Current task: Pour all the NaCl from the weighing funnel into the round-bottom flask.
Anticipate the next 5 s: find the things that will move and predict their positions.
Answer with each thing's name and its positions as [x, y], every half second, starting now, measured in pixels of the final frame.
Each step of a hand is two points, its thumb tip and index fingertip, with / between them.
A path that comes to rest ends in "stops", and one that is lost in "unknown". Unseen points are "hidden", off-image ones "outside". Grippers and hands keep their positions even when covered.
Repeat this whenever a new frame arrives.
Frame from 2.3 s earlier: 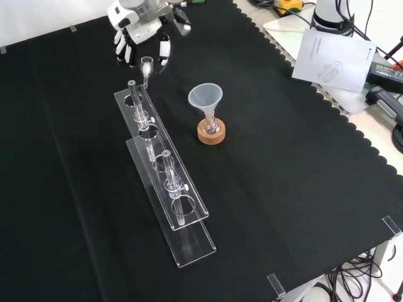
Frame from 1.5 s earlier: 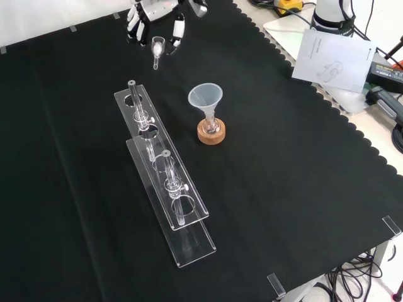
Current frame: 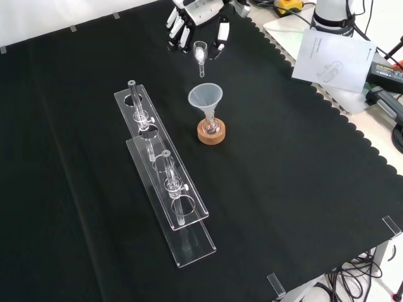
glass weighing funnel: [200, 56] [199, 60] [198, 64] stops
five-fingered robot hand: [212, 58]/[186, 52] [210, 62]/[185, 57] [209, 65]/[184, 61] stops

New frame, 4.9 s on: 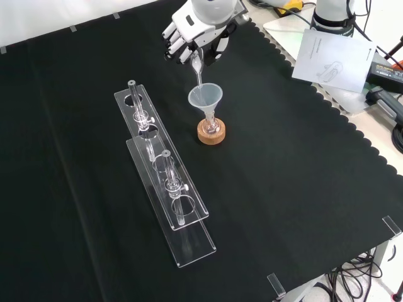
glass weighing funnel: [198, 64] [198, 64] [199, 65] [199, 65] [200, 65] [199, 63] [199, 66] [202, 72] stops
five-fingered robot hand: [208, 63]/[182, 63] [208, 63]/[182, 64] [209, 63]/[182, 64] [209, 63]/[183, 64] [210, 62]/[184, 64] [209, 60]/[183, 62] [209, 63]/[183, 65] [212, 67]/[187, 71] stops

